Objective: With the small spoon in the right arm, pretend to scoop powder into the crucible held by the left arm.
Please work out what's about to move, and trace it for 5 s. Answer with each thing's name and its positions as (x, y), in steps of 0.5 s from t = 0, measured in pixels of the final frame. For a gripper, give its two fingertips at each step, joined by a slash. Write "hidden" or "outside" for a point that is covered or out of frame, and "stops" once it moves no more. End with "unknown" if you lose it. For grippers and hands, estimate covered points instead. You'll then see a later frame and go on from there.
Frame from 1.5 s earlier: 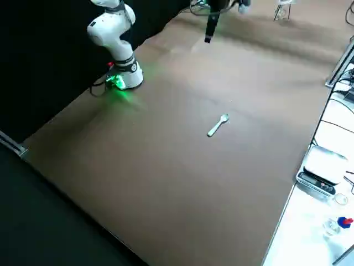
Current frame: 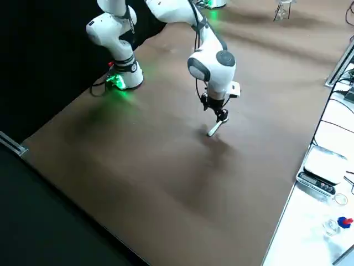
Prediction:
small white spoon: (218, 125) (218, 125) (218, 125) (218, 126) (217, 126) (218, 116) (218, 105) (218, 94) (224, 72) (228, 54) (231, 48)
small white crucible: (285, 1) (285, 1) (285, 1) (285, 1) (285, 1) (284, 5) (283, 9) (282, 13) (278, 17) (275, 22) (273, 24)
left gripper: (217, 121)/(225, 122) (214, 123)/(224, 126) (212, 125)/(223, 131) (211, 127)/(221, 133) (214, 130)/(218, 132) (214, 119)/(218, 122) (214, 109)/(218, 111) (214, 97)/(218, 99) (220, 75)/(222, 74) (224, 56)/(227, 53) (227, 50)/(229, 47)
right gripper: outside outside outside outside outside outside outside (281, 12)/(283, 12) (277, 17)/(279, 16) (273, 21)/(276, 21) (271, 25)/(273, 24)

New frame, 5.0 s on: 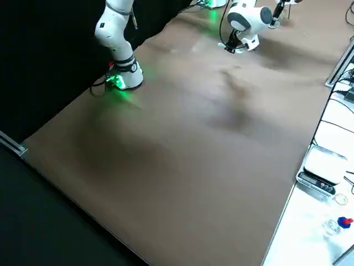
small white spoon: (231, 48) (236, 51) (242, 53) (249, 49) (254, 40) (256, 23) (253, 17) (254, 17) (246, 39) (232, 71) (223, 96)
small white crucible: (273, 24) (273, 25) (272, 25) hidden hidden (264, 29) (263, 30) (262, 31) (269, 24) (279, 13) (284, 6)
left gripper: (227, 50)/(229, 47) (232, 52)/(234, 49) (238, 55)/(240, 51) (244, 51)/(246, 46) (249, 42)/(250, 38) (249, 25)/(251, 20) (245, 22)/(247, 17) (245, 23)/(247, 19) (238, 45)/(240, 40) (227, 75)/(229, 71) (219, 99)/(222, 97)
right gripper: (271, 25)/(273, 24) (270, 25)/(273, 24) (269, 25)/(272, 25) (268, 27)/(270, 26) (265, 28)/(268, 27) (263, 29)/(265, 28) (261, 30)/(264, 30) (260, 30)/(263, 30) (267, 24)/(269, 23) (277, 13)/(279, 13) outside

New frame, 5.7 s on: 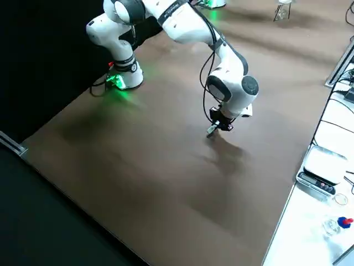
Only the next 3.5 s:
left gripper: (214, 125)/(217, 128) (220, 119)/(225, 121) (226, 112)/(232, 114) (227, 84)/(231, 85) (227, 57)/(231, 55) (226, 36)/(229, 34) (220, 30)/(222, 28) (214, 23)/(216, 21)

